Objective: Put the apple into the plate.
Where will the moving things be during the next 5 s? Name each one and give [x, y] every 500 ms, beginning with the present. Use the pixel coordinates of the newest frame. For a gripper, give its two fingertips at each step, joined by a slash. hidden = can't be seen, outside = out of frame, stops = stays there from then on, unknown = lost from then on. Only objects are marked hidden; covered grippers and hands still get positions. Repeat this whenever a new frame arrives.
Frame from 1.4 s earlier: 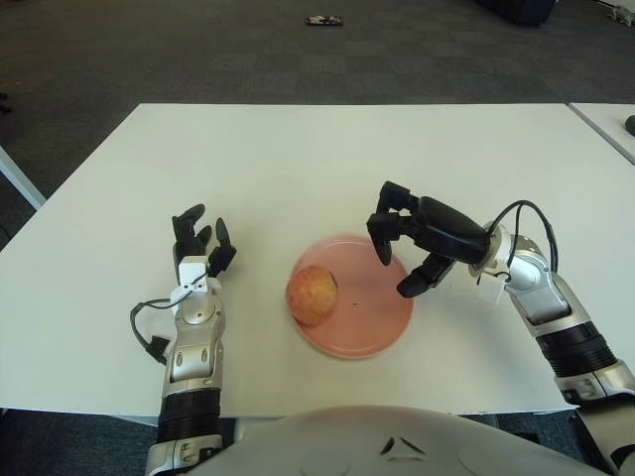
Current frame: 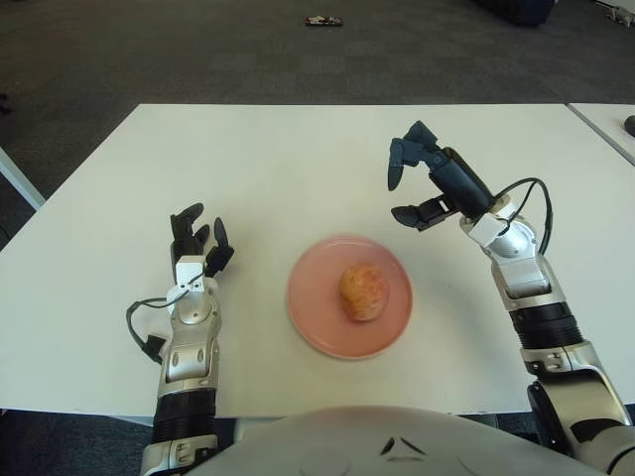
red-yellow apple: [363, 292] [336, 281] [316, 273] [330, 282] [344, 291] [354, 299] [345, 300] [344, 302] stops
right gripper: [393, 210]/[391, 189] [400, 175]/[402, 157] [408, 148]/[410, 136] [400, 167]/[403, 159] [392, 187]/[396, 183] [390, 202]/[393, 201] [407, 200]/[411, 200] [416, 201]/[420, 202] [422, 202]/[426, 203] stops

